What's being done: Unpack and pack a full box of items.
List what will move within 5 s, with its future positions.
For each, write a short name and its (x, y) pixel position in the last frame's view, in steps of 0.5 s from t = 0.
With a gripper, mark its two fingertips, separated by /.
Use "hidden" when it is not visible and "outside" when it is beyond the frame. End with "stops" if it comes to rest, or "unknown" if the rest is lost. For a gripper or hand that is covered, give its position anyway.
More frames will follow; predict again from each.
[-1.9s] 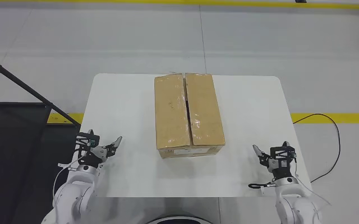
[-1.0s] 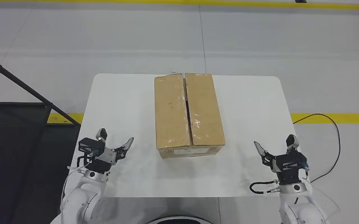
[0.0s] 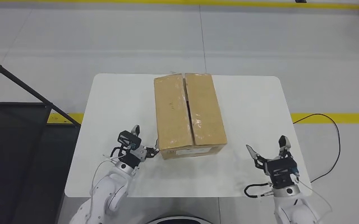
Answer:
brown cardboard box: (189, 116) (193, 115) (196, 115) (198, 114) (202, 112) stops
robot's left gripper: (134, 125)/(165, 141) (145, 124)/(175, 142) (152, 124)/(180, 143) (153, 126)/(180, 148) (161, 124)/(189, 144) (145, 120)/(175, 136) (109, 91)/(141, 102) (112, 88)/(142, 98) (129, 71)/(156, 84) (142, 73)/(166, 89) (141, 76)/(165, 92)
robot's right gripper: (244, 146)/(285, 136) (243, 146)/(284, 135) (240, 149)/(283, 135) (239, 149)/(280, 135) (241, 149)/(284, 137) (239, 145)/(281, 133) (236, 143)/(278, 130) (234, 141)/(275, 128) (245, 131)/(284, 123) (250, 127)/(287, 121) (244, 121)/(281, 115)

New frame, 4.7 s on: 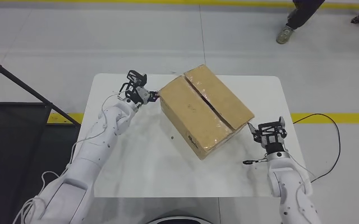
brown cardboard box: (204, 111) (204, 112) (205, 112) (206, 113) (209, 116) (213, 120) (207, 119) (201, 118) (192, 117) (191, 117) (196, 118)
robot's left gripper: (143, 74)/(167, 91) (140, 78)/(164, 95) (137, 76)/(163, 91) (142, 82)/(166, 101) (149, 90)/(171, 113) (151, 98)/(172, 123) (126, 93)/(152, 111) (113, 93)/(141, 106) (112, 96)/(140, 109) (123, 101)/(149, 117) (136, 107)/(160, 127)
robot's right gripper: (246, 124)/(282, 118) (241, 119)/(278, 113) (253, 123)/(291, 119) (252, 127)/(290, 122) (254, 127)/(293, 123) (258, 120)/(297, 119) (250, 111)/(287, 108) (235, 108)/(271, 101) (225, 109)/(261, 99) (237, 110)/(275, 102) (241, 117)/(282, 109)

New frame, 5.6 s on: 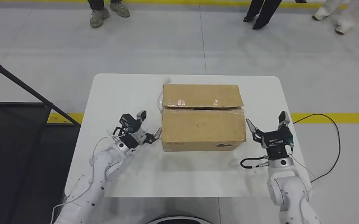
robot's left gripper: (142, 110)/(166, 130) (123, 86)/(152, 102) (139, 79)/(164, 98) (136, 76)/(163, 92) (116, 78)/(148, 90) (102, 95)/(137, 104) (99, 110)/(134, 117) (106, 116)/(140, 125) (103, 122)/(139, 137) (94, 120)/(126, 140) (98, 109)/(127, 128)
robot's right gripper: (244, 120)/(285, 111) (251, 121)/(294, 114) (261, 124)/(304, 120) (260, 122)/(303, 117) (253, 119)/(295, 112) (248, 119)/(290, 111) (245, 120)/(286, 110) (243, 122)/(285, 111) (246, 123)/(285, 105) (245, 126)/(282, 106) (244, 120)/(257, 106)

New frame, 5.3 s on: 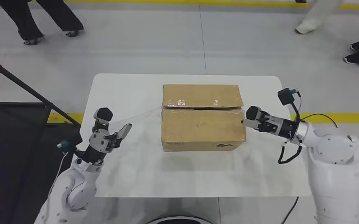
brown cardboard box: (203, 118) (203, 118) (201, 119) (200, 119) (200, 128) (200, 129) (200, 129) (200, 129) (200, 129) (200, 126) (200, 123)
robot's left gripper: (102, 108)/(131, 126) (105, 107)/(133, 125) (108, 107)/(137, 126) (119, 105)/(148, 126) (138, 121)/(159, 149) (138, 122)/(159, 152) (137, 122)/(158, 151) (135, 121)/(155, 151) stops
robot's right gripper: (242, 122)/(248, 111) (239, 120)/(243, 111) (248, 124)/(238, 113) (242, 152)/(233, 131) (231, 174)/(229, 143) (250, 149)/(236, 126) (241, 144)/(230, 127) (240, 116)/(228, 123) (235, 103)/(225, 116) (240, 83)/(228, 96) (241, 61)/(229, 75)

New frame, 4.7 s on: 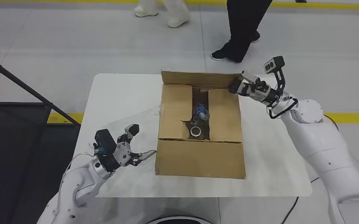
robot's left gripper: (134, 122)/(155, 153) (134, 122)/(156, 151) (136, 121)/(157, 150) (136, 122)/(157, 151) (136, 122)/(157, 151) (136, 122)/(158, 151) (137, 122)/(159, 151) (120, 112)/(146, 133) (104, 107)/(134, 125) (100, 110)/(131, 129) (108, 113)/(138, 136)
robot's right gripper: (244, 72)/(229, 85) (240, 60)/(231, 73) (229, 62)/(227, 76) (230, 63)/(226, 76) (234, 57)/(229, 70) (229, 62)/(229, 76) (232, 61)/(230, 73) (218, 74)/(214, 84) (202, 101)/(201, 108) (189, 104)/(193, 113) (187, 94)/(187, 107)

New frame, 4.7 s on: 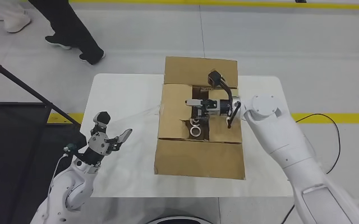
robot's left gripper: (101, 111)/(131, 131) (116, 114)/(145, 140) (108, 111)/(139, 133) (76, 115)/(109, 129) (71, 116)/(104, 130) (73, 115)/(105, 128) (73, 98)/(111, 117) (142, 85)/(175, 117) (184, 88)/(212, 119) (194, 99)/(221, 127) (206, 114)/(231, 125)
robot's right gripper: (186, 101)/(190, 112) (186, 89)/(184, 102) (164, 86)/(168, 95) (137, 94)/(153, 96) (131, 100)/(151, 100) (133, 97)/(150, 94) (175, 105)/(175, 92) (242, 126)/(233, 103) (274, 123)/(259, 108) stops

